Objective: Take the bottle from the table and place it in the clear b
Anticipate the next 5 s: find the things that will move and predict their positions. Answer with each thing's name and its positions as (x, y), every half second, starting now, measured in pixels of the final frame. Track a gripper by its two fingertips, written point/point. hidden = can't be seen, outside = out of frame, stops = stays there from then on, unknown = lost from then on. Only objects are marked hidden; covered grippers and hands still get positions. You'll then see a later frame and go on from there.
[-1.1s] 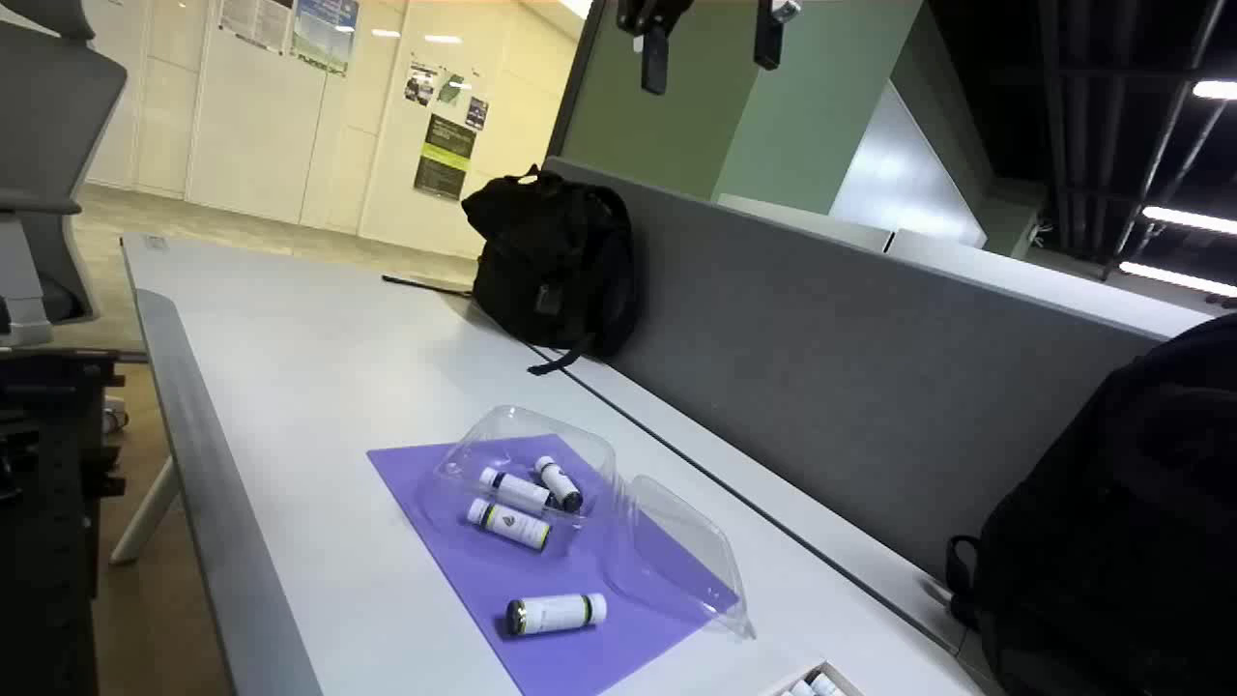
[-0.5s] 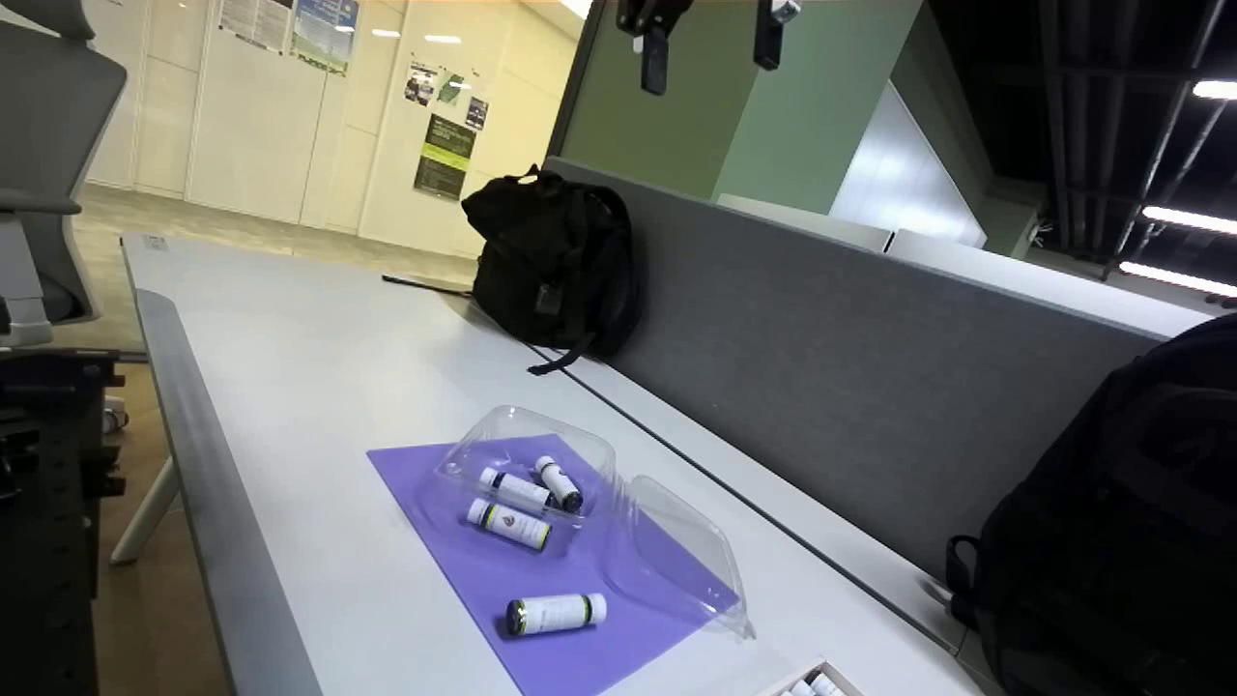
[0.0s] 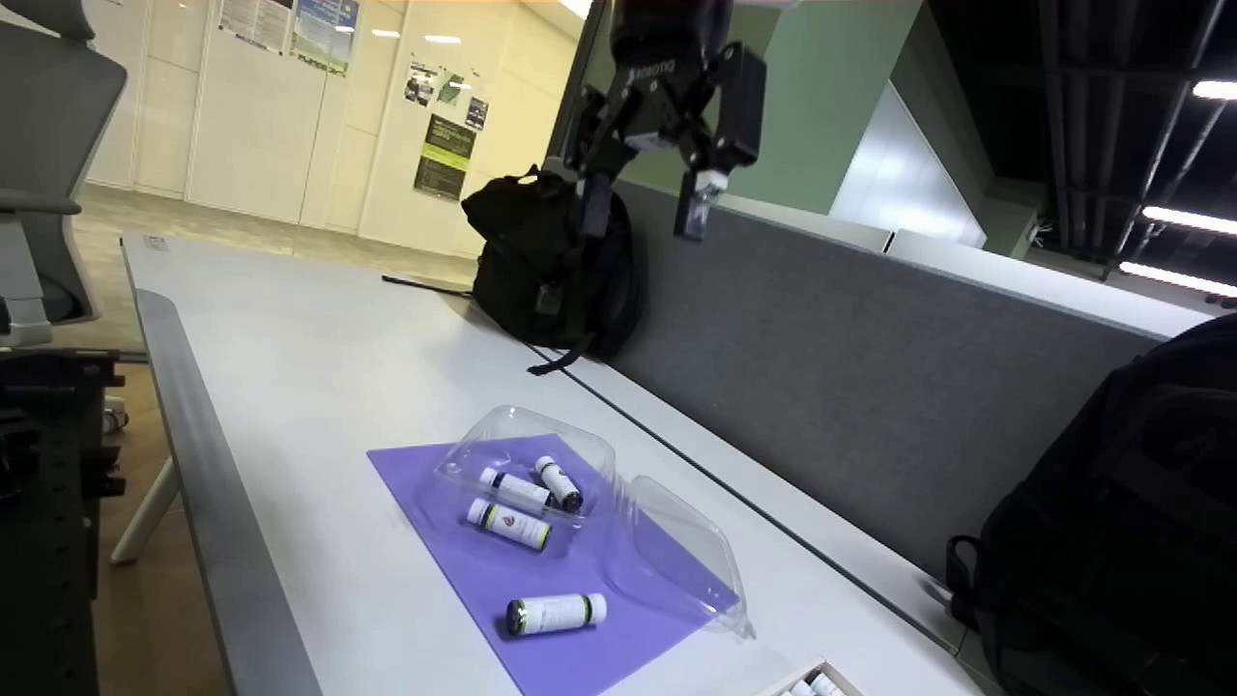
small white-labelled bottle: (555, 615) (555, 615) (555, 615) (555, 615) (555, 615) (555, 619) (555, 622) (565, 606) (616, 512) (594, 414) (540, 451)
small white-labelled bottle: (559, 483) (559, 483) (559, 483) (559, 483) hidden hidden hidden (497, 478) stops
black two-finger gripper: (593, 234)/(688, 238) (548, 334)/(637, 354) (535, 387)/(620, 432) (544, 497)/(623, 580) (542, 559)/(606, 653) (551, 577)/(599, 648) (559, 595)/(591, 644) (577, 591)/(597, 621) (630, 503)/(652, 528) (607, 410)/(623, 428) (558, 414)/(572, 444)

